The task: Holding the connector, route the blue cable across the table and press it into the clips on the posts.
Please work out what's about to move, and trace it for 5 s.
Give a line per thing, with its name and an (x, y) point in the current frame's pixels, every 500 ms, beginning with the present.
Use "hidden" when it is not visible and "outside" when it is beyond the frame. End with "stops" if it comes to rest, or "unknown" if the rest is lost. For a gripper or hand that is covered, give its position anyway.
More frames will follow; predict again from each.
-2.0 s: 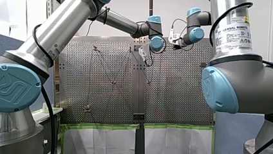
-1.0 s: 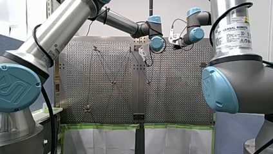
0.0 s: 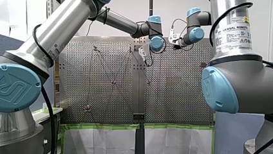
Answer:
robot's left gripper: (157, 46) (157, 46) (157, 46) (157, 46) (157, 46) (157, 46) (157, 46) (157, 46) (156, 46) (158, 47) (162, 60)
robot's right gripper: (175, 46) (175, 46) (175, 46) (175, 46) (175, 46) (175, 46) (175, 46) (174, 46) (174, 53) stops

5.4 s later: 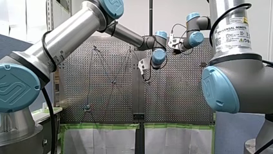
robot's left gripper: (157, 66) (149, 59) (150, 60) (155, 63) (156, 60) (159, 55) (158, 58) (158, 50) stops

